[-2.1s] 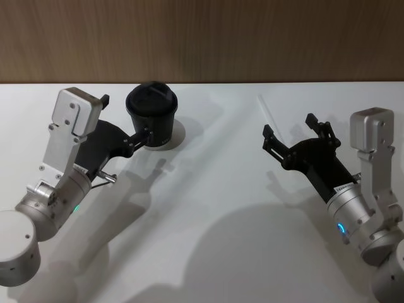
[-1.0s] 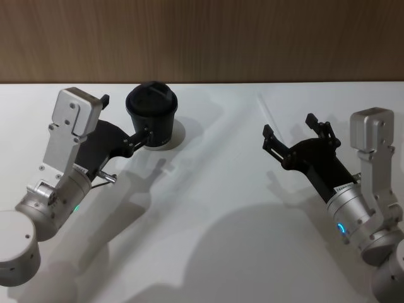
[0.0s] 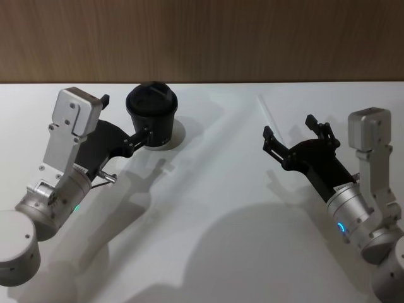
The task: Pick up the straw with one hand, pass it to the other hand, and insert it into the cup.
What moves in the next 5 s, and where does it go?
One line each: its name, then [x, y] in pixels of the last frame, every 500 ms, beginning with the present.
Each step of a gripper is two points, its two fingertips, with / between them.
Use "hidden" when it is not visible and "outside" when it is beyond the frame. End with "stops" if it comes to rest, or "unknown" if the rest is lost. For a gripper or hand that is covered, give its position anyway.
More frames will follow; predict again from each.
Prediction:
white straw: [275, 129] [275, 129] [275, 129] [275, 129] [275, 129] [275, 129] [275, 129] [275, 129] [273, 126] [270, 123] [268, 121]
robot's right gripper: [268, 130]/[309, 118] [266, 137]/[305, 124] [266, 142]/[304, 130] [268, 149]/[305, 137] [268, 154]/[305, 141] [268, 155]/[303, 142] [268, 157]/[303, 145] [269, 158]/[299, 147] [277, 155]/[291, 150] [284, 155]/[286, 154] [286, 147]/[287, 146]

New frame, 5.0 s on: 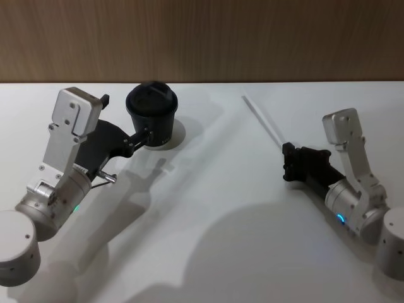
white straw: [268, 121] [263, 91] [247, 60] [235, 47] [230, 43] stops
robot's left gripper: [107, 97]/[149, 119] [107, 97]/[149, 119] [107, 97]/[149, 119] [107, 97]/[149, 119] [112, 90]/[154, 114] [125, 74]/[167, 98] [146, 53]/[187, 72] [177, 31]/[210, 37] [199, 15]/[225, 8] [210, 8]/outside [213, 5]/outside
robot's right gripper: [286, 147]/[287, 146] [288, 124]/[289, 123] [279, 98]/[280, 97] [263, 79]/[264, 77] [257, 72]/[258, 71] [255, 71]/[257, 69] stops

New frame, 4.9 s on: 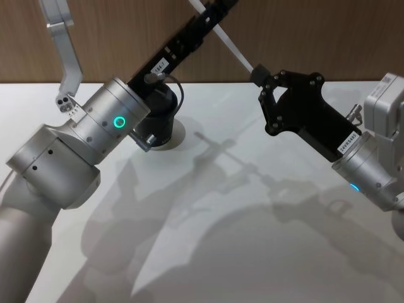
white straw: [229, 42] [229, 42] [229, 43] [228, 43] [227, 44] [216, 44] [199, 43] [182, 43] [160, 42] [139, 41] [131, 40]
robot's left gripper: [212, 6]/outside [218, 2]/outside [220, 1]/outside [220, 1]/[221, 1] [220, 2]/[221, 1] [214, 6]/[215, 6] [200, 7]/[202, 7] [188, 5]/[189, 6] [166, 6]/[167, 6] [147, 3]/[149, 3] [140, 3]/[141, 4]
robot's right gripper: [255, 70]/[256, 68] [255, 70]/[256, 68] [255, 70]/[256, 68] [253, 70]/[256, 67] [241, 77]/[263, 55] [233, 87]/[272, 47] stops

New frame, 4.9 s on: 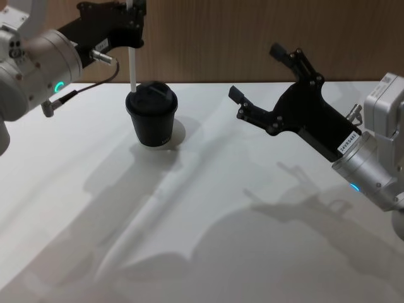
white straw: [131, 40] [130, 40] [128, 43] [131, 45] [135, 48] [139, 49] [141, 57] [140, 75] [137, 85] stops
robot's left gripper: [140, 3]/[142, 4] [138, 6]/[140, 7] [134, 11]/[136, 11] [137, 18]/[138, 18] [141, 22]/[143, 23] [146, 24]/[147, 25] [145, 29]/[147, 29] [139, 28]/[155, 32] [128, 25]/[165, 36] [128, 30]/[172, 43] [134, 37]/[177, 53]
robot's right gripper: [232, 88]/[273, 47] [232, 88]/[273, 47] [232, 88]/[273, 47] [232, 88]/[273, 47] [232, 88]/[273, 47] [232, 88]/[273, 47] [232, 88]/[273, 47] [232, 88]/[273, 47] [232, 88]/[273, 46] [231, 82]/[272, 43] [220, 64]/[261, 32]

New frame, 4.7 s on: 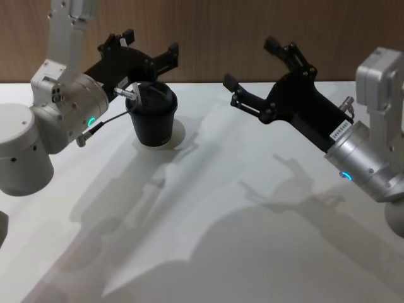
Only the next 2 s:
robot's left gripper: [132, 33]/[175, 47] [134, 41]/[176, 56] [137, 46]/[178, 61] stops
robot's right gripper: [227, 77]/[268, 41] [216, 56]/[258, 27] [211, 50]/[252, 27] [205, 52]/[246, 32] [203, 52]/[244, 32]

